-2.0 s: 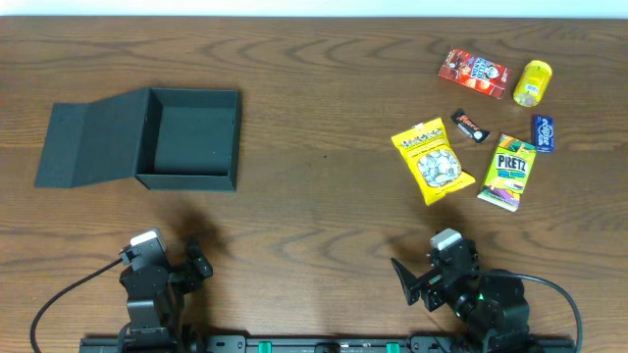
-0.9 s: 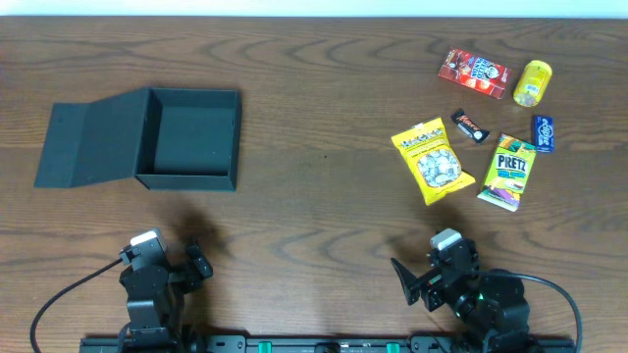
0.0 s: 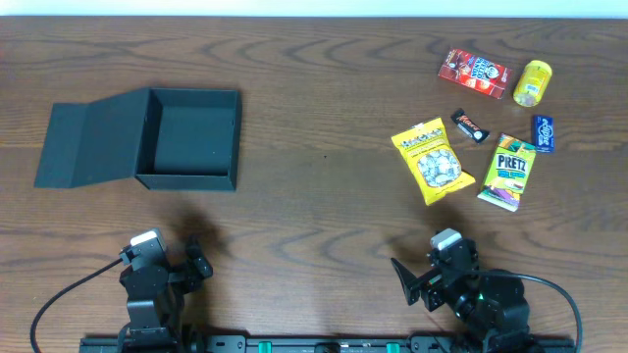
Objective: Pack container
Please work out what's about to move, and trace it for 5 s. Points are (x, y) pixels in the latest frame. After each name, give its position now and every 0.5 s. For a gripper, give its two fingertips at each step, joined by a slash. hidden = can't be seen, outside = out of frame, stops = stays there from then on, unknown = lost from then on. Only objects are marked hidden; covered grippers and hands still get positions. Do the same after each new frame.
dark box with hinged lid: (142, 139) (142, 139) (142, 139) (142, 139) (142, 139) (138, 139) (141, 141) (238, 108) (320, 114) stops
left gripper: (194, 235)/(192, 243) (214, 228)/(198, 241) (222, 209)/(198, 227) (209, 176)/(193, 180) (224, 139)/(208, 141) (239, 136)/(222, 137) (248, 147)/(230, 145) (298, 181)/(286, 170) (325, 206)/(322, 191) (331, 189)/(321, 178) (322, 177)/(307, 170)

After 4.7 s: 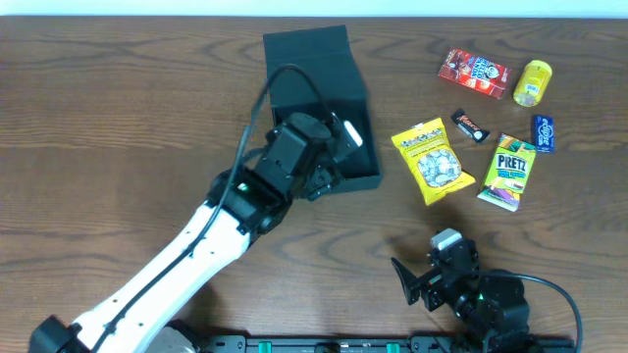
dark box with hinged lid: (321, 113) (321, 113) (324, 115) (331, 121) (325, 115) stops
left gripper: (334, 182)/(320, 174) (314, 173)/(298, 167) (298, 164)/(281, 161) (298, 162)/(280, 159) (293, 163)/(275, 161) (272, 173)/(254, 172) (250, 182)/(234, 184) (235, 192)/(219, 195) (229, 200)/(213, 206) stops
right gripper: (392, 259)/(436, 233) (392, 259)/(436, 233) (392, 259)/(436, 233) (392, 259)/(436, 233) (392, 259)/(436, 233) (392, 259)/(436, 233) (392, 259)/(436, 233) (391, 254)/(435, 228) (388, 243)/(434, 214) (387, 238)/(424, 212) (386, 234)/(413, 215)

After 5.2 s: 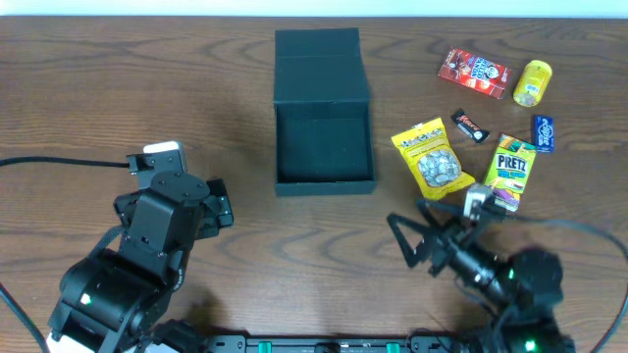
yellow candy bag: (433, 161) (433, 161) (433, 161) (433, 161) (431, 146) (423, 115) (358, 110) (309, 128) (305, 143) stops
right gripper: (390, 217)/(420, 201) (410, 155)/(437, 154) (438, 157)/(461, 157) (431, 163)/(457, 163) (436, 151)/(454, 151) (432, 123)/(449, 124) (367, 119)/(384, 120) (312, 134)/(329, 135) (291, 136)/(320, 139) (337, 114)/(360, 117) (450, 128)/(473, 138)

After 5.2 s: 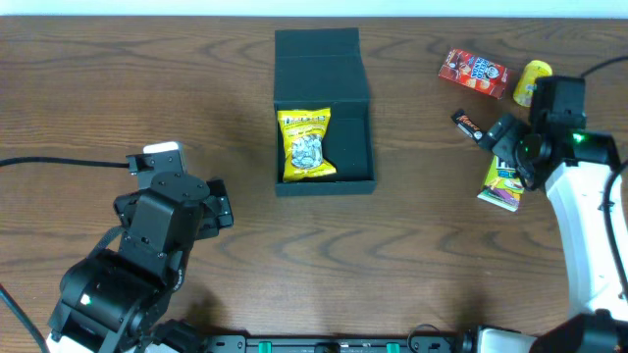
green Pretz box: (507, 173) (507, 173) (507, 173) (507, 171) (494, 142) (418, 106) (351, 116) (345, 138) (349, 144) stops
right gripper: (488, 133)/(510, 145) (481, 171)/(505, 181) (475, 174)/(503, 184) (480, 176)/(504, 184) (475, 153)/(495, 160) (406, 129)/(427, 132) (341, 140)/(363, 140) (327, 152)/(353, 153) (327, 141)/(354, 142) (330, 136)/(354, 136) (330, 143)/(352, 143)

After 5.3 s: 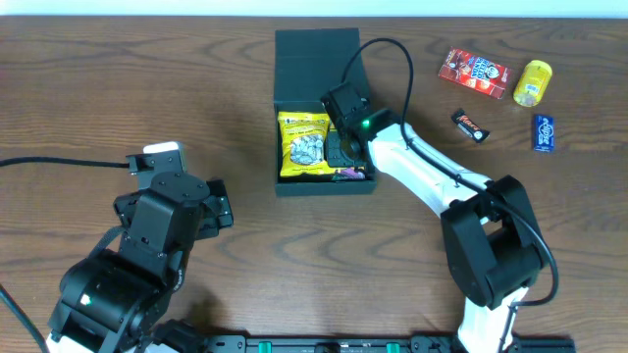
red Hello Panda box: (475, 73) (475, 73) hidden (475, 73) (475, 73) (475, 73) (473, 73) (469, 80) (465, 83) (455, 79) (435, 64)
right gripper: (330, 148)/(351, 148) (364, 86)/(387, 89) (428, 63)/(455, 67) (447, 54)/(472, 54) (469, 54)/(492, 49) (466, 67)/(489, 61) (463, 71)/(486, 64) (457, 83)/(479, 76) (455, 85)/(476, 79) (447, 77)/(467, 72) (428, 58)/(448, 54)

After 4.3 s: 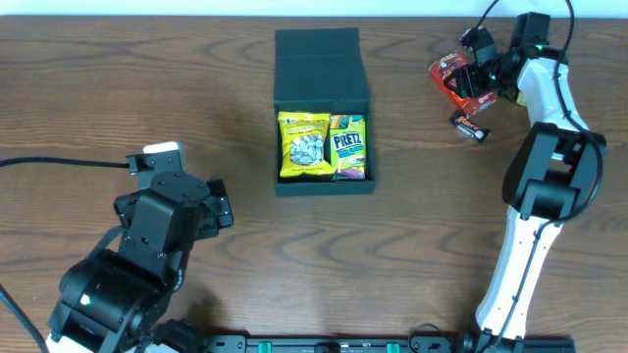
red Hello Panda box: (463, 84) (443, 70) (423, 56) (359, 79) (342, 118) (345, 136) (347, 148) stops
right gripper: (454, 84)/(474, 79) (436, 66)/(455, 61) (417, 47)/(437, 43) (347, 65)/(367, 62) (314, 101)/(339, 99) (320, 122)/(345, 120) (318, 122)/(346, 120) (316, 109)/(342, 107) (311, 109)/(337, 105) (308, 121)/(333, 118) (310, 132)/(335, 128)

